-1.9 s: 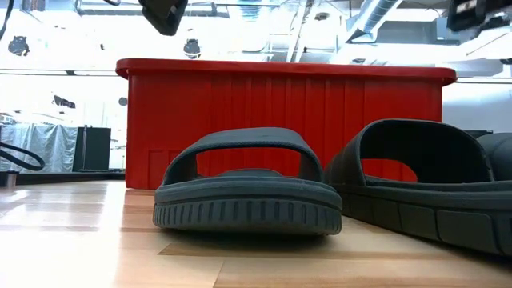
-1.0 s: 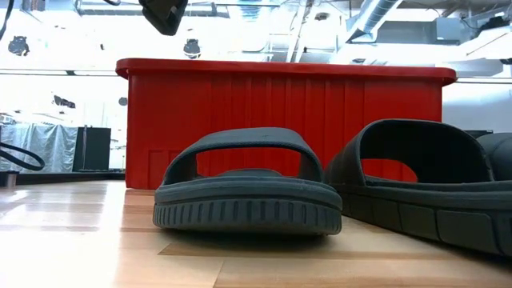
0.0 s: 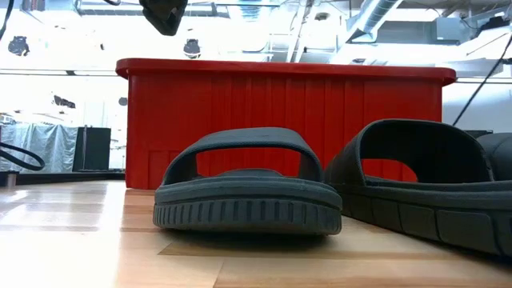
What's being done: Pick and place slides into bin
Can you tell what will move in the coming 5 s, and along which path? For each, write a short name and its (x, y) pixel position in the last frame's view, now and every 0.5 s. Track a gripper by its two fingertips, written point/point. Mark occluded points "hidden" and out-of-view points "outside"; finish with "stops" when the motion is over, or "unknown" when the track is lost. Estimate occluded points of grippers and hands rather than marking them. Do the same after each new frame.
black slide sandal: (428, 188) (428, 188) (428, 188) (428, 188) (425, 188) (424, 188) (424, 188) (423, 189) (423, 190) (424, 180) (427, 153)
black slide sandal: (486, 176) (486, 176) (486, 176) (486, 176) (485, 176) (484, 176) (484, 176) (485, 176) (485, 176) (482, 179) (474, 187)

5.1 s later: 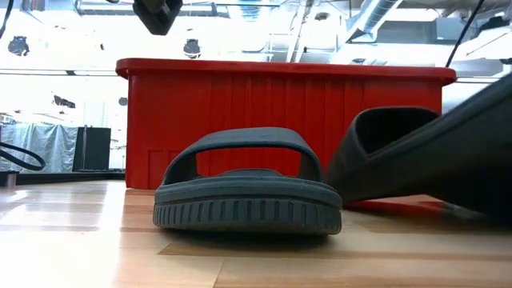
black slide sandal: (428, 148) (442, 168) (457, 187) (468, 203) (468, 203) (468, 203) (468, 203) (467, 201) (461, 133) (452, 34) hidden
black slide sandal: (472, 189) (469, 190) (466, 192) (463, 193) stops

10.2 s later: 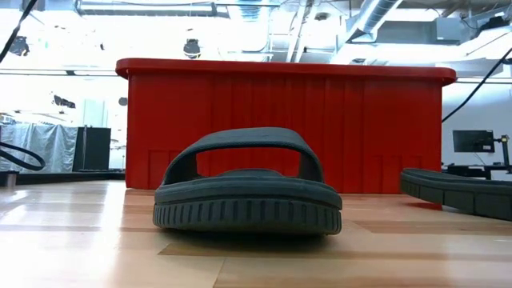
black slide sandal: hidden hidden hidden hidden (322, 18) (277, 13) (239, 22) (225, 42) (214, 59) (213, 62) (211, 64)
robot's left gripper: outside outside outside outside outside outside outside (218, 19)/(218, 20) (218, 48)/(217, 49) (214, 51)/(213, 52) (217, 59)/(216, 60)
robot's right gripper: outside outside outside outside outside outside/(345, 4) outside/(348, 0) outside (338, 34)/(338, 45) (341, 47)/(341, 56) (341, 46)/(341, 56)

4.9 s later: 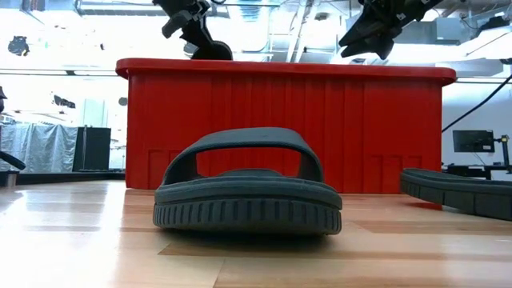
robot's left gripper: (216, 53)/(215, 54) (218, 77)/(218, 77) (218, 83)/(217, 84) (219, 82)/(218, 83) (217, 84)/(217, 85) (212, 88)/(211, 89) (202, 107)/(201, 108) (197, 111)/(196, 112) (198, 111)/(197, 112) (198, 111)/(197, 112) (195, 114)/(194, 115)

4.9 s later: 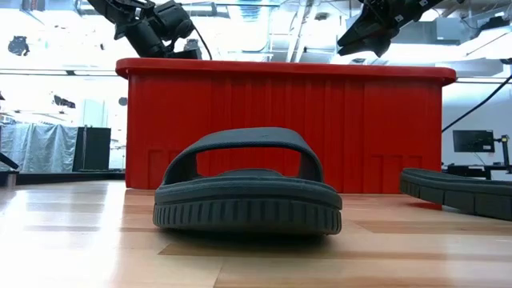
robot's left gripper: (195, 114)/(194, 115) (195, 114)/(194, 115) (195, 114)/(193, 116) (195, 114)/(192, 117) (195, 114)/(192, 117) (193, 109)/(190, 111) (189, 111)/(184, 113) (200, 89)/(197, 91) (216, 28)/(214, 21) (203, 8)/outside (189, 18)/(189, 7)
robot's right gripper: (339, 46)/(339, 54) (339, 46)/(339, 54) (339, 46)/(339, 54) (339, 46)/(339, 54) (339, 46)/(339, 54) (340, 47)/(340, 55) (340, 47)/(340, 55) (340, 47)/(340, 55) (342, 50)/(342, 57) (342, 49)/(341, 57) (339, 33)/(337, 43)

